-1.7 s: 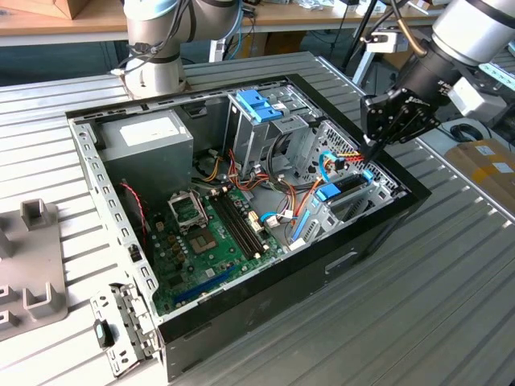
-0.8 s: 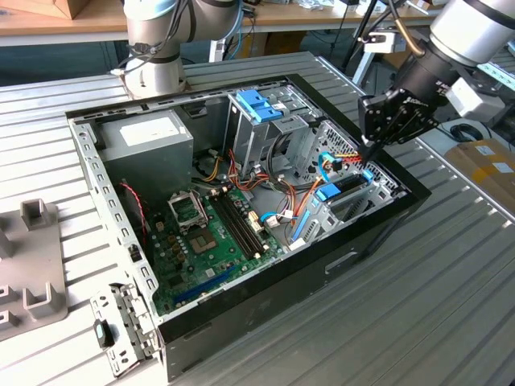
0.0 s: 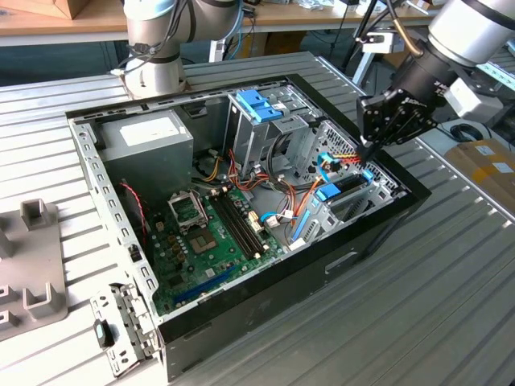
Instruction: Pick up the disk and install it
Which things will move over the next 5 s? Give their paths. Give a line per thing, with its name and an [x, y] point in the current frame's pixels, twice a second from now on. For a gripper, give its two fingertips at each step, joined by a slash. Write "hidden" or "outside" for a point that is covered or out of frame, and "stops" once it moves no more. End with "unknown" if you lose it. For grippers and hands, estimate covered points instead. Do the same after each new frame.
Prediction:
gripper: [362, 155]/[366, 155] [361, 155]/[365, 155] [361, 155]/[365, 156] [363, 158]/[367, 159] [365, 163]/[369, 164] stops

